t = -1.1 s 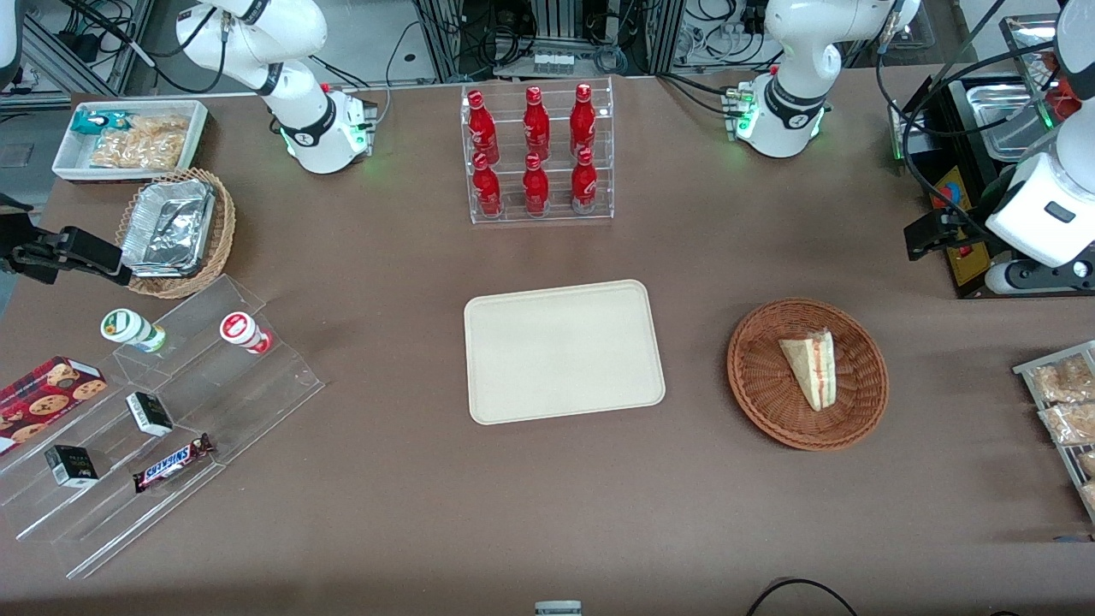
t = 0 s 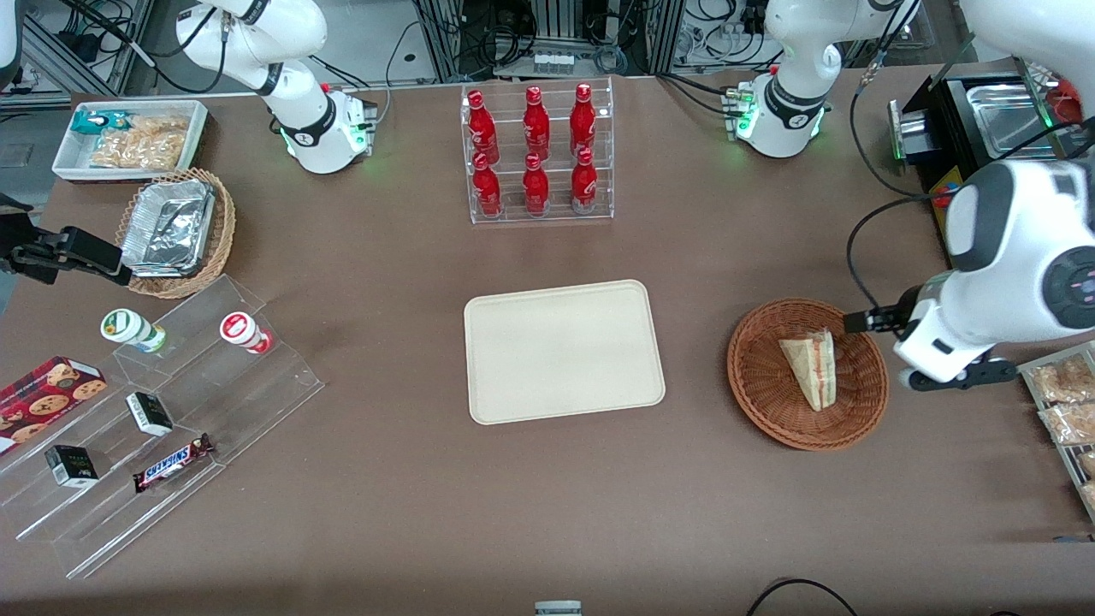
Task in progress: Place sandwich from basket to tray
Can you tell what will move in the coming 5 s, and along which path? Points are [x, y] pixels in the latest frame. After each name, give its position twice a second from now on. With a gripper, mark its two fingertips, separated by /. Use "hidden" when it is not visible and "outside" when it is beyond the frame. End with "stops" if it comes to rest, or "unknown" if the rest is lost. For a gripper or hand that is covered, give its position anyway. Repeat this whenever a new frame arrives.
triangular sandwich: [811, 368] [811, 368] [811, 368] [809, 372] [800, 376] [711, 372] [623, 368] [581, 362] [567, 357] stops
gripper: [851, 326]/[909, 318] [814, 351]/[862, 336] [792, 366]/[833, 345] [796, 365]/[817, 354] [803, 367]/[809, 364] [742, 371]/[749, 369] [620, 350]/[627, 349] [572, 347]/[580, 346] [555, 344]/[573, 341] [544, 363]/[590, 353] [607, 379]/[657, 360]

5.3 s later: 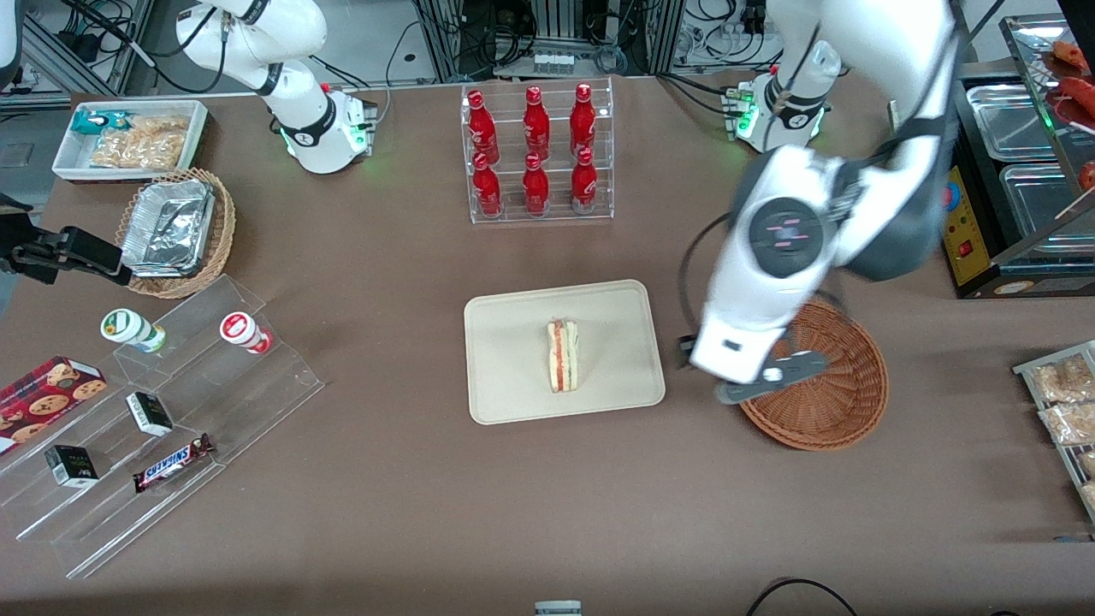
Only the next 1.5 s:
gripper: [700, 362]/[757, 342] [856, 297]/[921, 285] [937, 214]/[1011, 208] [953, 194]/[1031, 188]

